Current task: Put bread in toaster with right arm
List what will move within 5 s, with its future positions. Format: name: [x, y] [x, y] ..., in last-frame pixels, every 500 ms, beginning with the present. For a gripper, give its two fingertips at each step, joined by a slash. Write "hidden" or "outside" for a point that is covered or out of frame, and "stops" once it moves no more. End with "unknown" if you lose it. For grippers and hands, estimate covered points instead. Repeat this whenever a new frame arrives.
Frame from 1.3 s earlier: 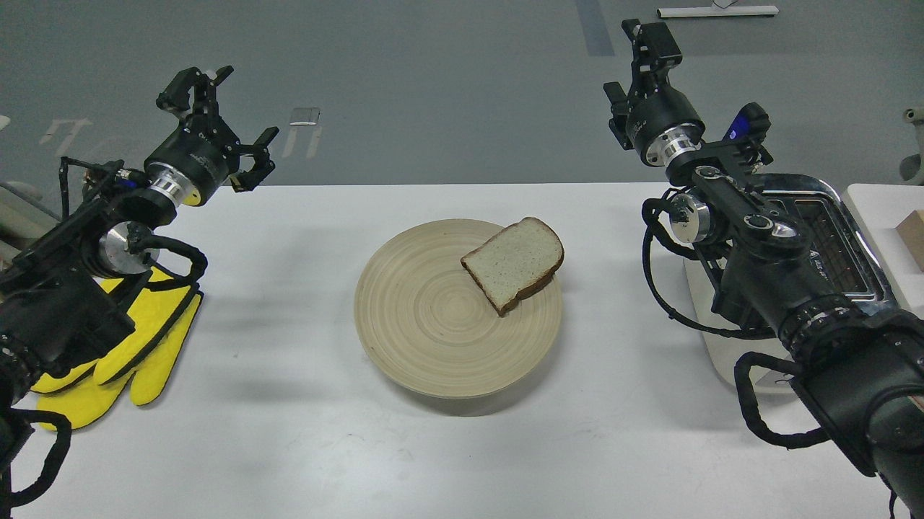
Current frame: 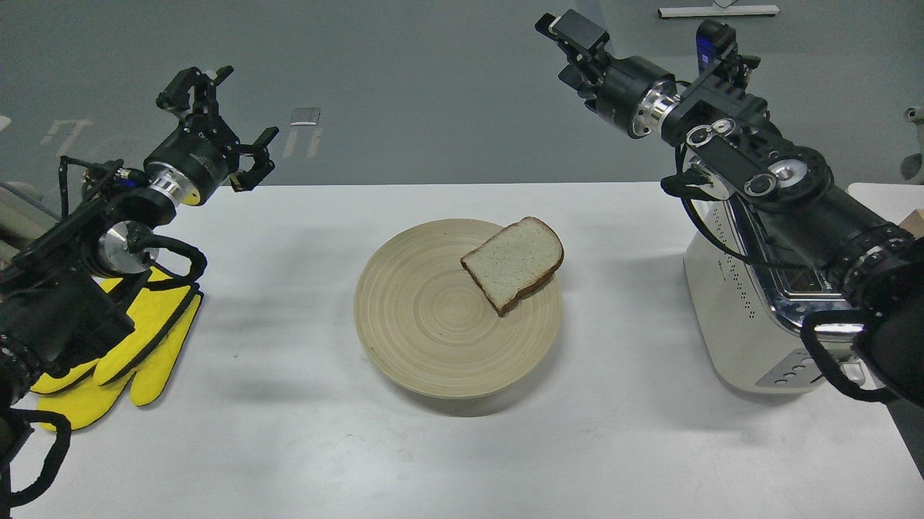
slice of bread: [514, 264] [514, 264] [514, 264] [514, 264] [508, 266] [502, 262] [515, 186] [688, 119] [836, 172] [865, 201] [847, 209]
robot's right gripper: [542, 26]/[561, 73] [514, 166]/[559, 173] [524, 221]/[570, 222] [525, 242]/[568, 244] [521, 245]/[540, 245] [530, 238]/[530, 238] [526, 166]/[526, 166] [690, 51]/[690, 51] [902, 131]/[902, 131] outside [895, 165]/[895, 165]

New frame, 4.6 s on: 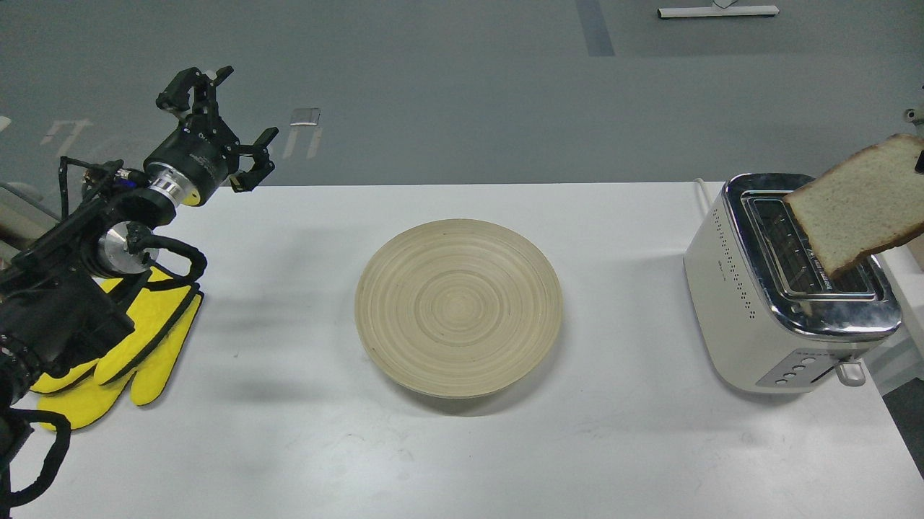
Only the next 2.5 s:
slice of bread: [863, 203] [842, 211] [842, 216] [807, 230] [782, 235] [778, 235]
robot's right gripper: [921, 165]/[921, 165] [885, 171]/[885, 171] [886, 180]/[886, 180] [868, 169]/[909, 177] [860, 104]/[916, 129] outside

